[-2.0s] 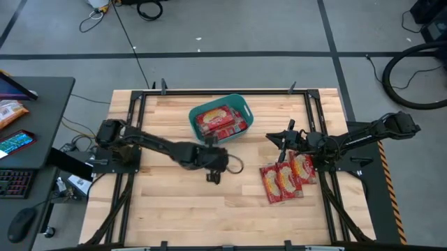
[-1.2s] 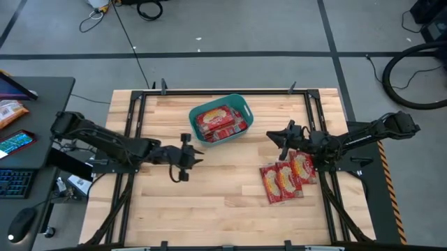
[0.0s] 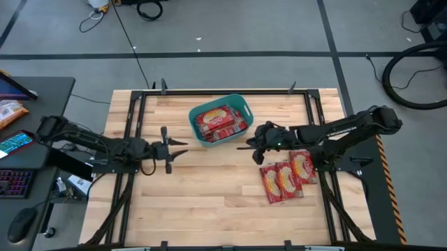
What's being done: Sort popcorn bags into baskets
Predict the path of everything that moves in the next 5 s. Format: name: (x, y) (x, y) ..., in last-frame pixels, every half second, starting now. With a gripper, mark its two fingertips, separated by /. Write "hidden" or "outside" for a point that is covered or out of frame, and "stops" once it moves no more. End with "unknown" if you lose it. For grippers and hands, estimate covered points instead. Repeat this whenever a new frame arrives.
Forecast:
red popcorn bag: (274, 184) (274, 184) (274, 184) (274, 184) (274, 184) (266, 182) (247, 177) (239, 175) stops
robot's right gripper: (246, 143)/(247, 141) (252, 152)/(254, 149) (266, 164)/(271, 160) (262, 174)/(267, 170) (270, 180)/(275, 175) (256, 182)/(260, 176) (233, 171)/(235, 165) (228, 180)/(230, 173) (230, 185)/(233, 178) (239, 182)/(242, 176) (254, 181)/(260, 173)

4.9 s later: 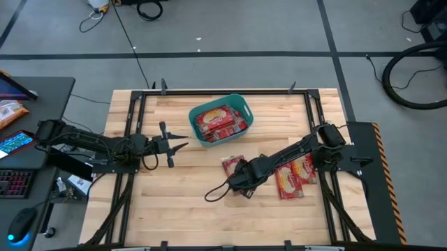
red popcorn bag: (302, 167) (302, 167) (302, 167) (302, 167) (302, 167) (302, 167) (302, 167) (302, 167) (302, 168) (294, 167) (256, 155)
robot's right gripper: (251, 181)/(256, 174) (257, 184)/(263, 174) (258, 184)/(265, 174) (258, 182)/(266, 172) (276, 176)/(285, 167) (289, 180)/(297, 173) (293, 176)/(302, 172) (291, 173)/(300, 169) (295, 175)/(302, 172) (292, 176)/(293, 176) (253, 165)/(254, 164)

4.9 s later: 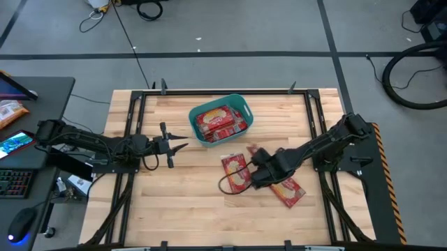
red popcorn bag: (264, 160) (223, 138) (220, 126) (217, 114) (216, 110) (219, 115) (220, 117) stops
robot's right gripper: (262, 167)/(263, 166) (230, 148)/(230, 148) (224, 129)/(224, 129) (223, 118)/(223, 118) (225, 113)/(225, 112) (225, 114)/(225, 112) (225, 119)/(225, 114) (226, 144)/(226, 140) (248, 166)/(251, 162) (263, 188)/(269, 182) (265, 188)/(271, 182)

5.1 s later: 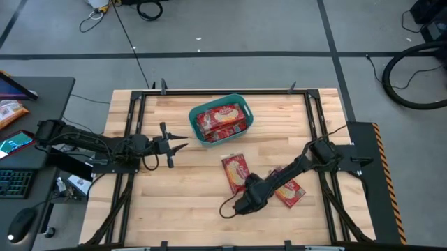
red popcorn bag: (285, 187) (285, 187) (283, 185) (280, 183) (280, 183) (280, 183) (280, 183) (280, 184) (281, 184) (275, 178) (275, 178)
robot's right gripper: (266, 191)/(272, 185) (270, 191)/(274, 185) (271, 189)/(271, 189) (258, 174)/(258, 174) (265, 186)/(268, 183) (277, 183)/(282, 179) (271, 190)/(278, 185) (268, 192)/(277, 186) (274, 191)/(275, 189) (270, 180)/(270, 180) (259, 178)/(260, 176)

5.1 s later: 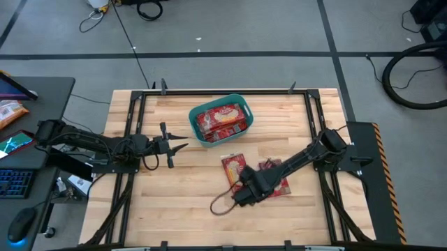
red popcorn bag: (275, 178) (275, 178) (275, 178) (275, 178) (273, 177) (270, 176) (265, 175) (258, 172) (251, 171) (245, 170) (241, 169)
robot's left gripper: (188, 137)/(189, 143) (188, 137)/(189, 143) (188, 138)/(189, 143) (188, 138)/(189, 143) (188, 138)/(189, 143) (188, 138)/(189, 143) (189, 141)/(190, 147) (190, 153)/(189, 159) (201, 157)/(199, 163) (218, 159)/(216, 169) (229, 163)/(226, 172)
robot's right gripper: (258, 183)/(260, 180) (263, 197)/(271, 191) (268, 196)/(273, 191) (263, 196)/(269, 191) (270, 197)/(275, 191) (273, 193)/(274, 193) (266, 186)/(266, 186) (262, 182)/(262, 182) (261, 181)/(261, 181) (256, 180)/(256, 180) (251, 178)/(251, 178)

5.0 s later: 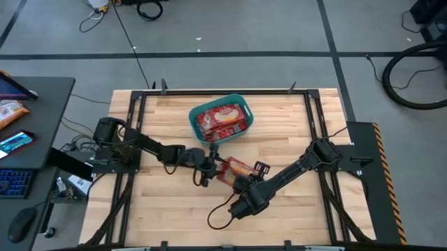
red popcorn bag: (241, 169) (240, 169) (237, 165) (233, 149) (230, 136) (229, 135) (228, 135) (228, 135) (228, 135) (228, 131) (230, 118)
robot's left gripper: (229, 163)/(226, 172) (226, 165)/(226, 166) (223, 161)/(223, 162) (219, 147)/(219, 147) (215, 136)/(215, 136) (214, 133)/(214, 134) (214, 133)/(214, 134) (214, 133)/(214, 134) (214, 134)/(214, 134) (215, 132)/(215, 132) (216, 117)/(216, 118)
robot's right gripper: (251, 178)/(251, 178) (248, 179)/(248, 178) (244, 179)/(246, 175) (241, 178)/(246, 171) (243, 178)/(247, 172) (242, 177)/(247, 172) (242, 177)/(247, 171) (242, 177)/(247, 171) (242, 177)/(247, 171) (241, 177)/(246, 171) (240, 180)/(245, 175)

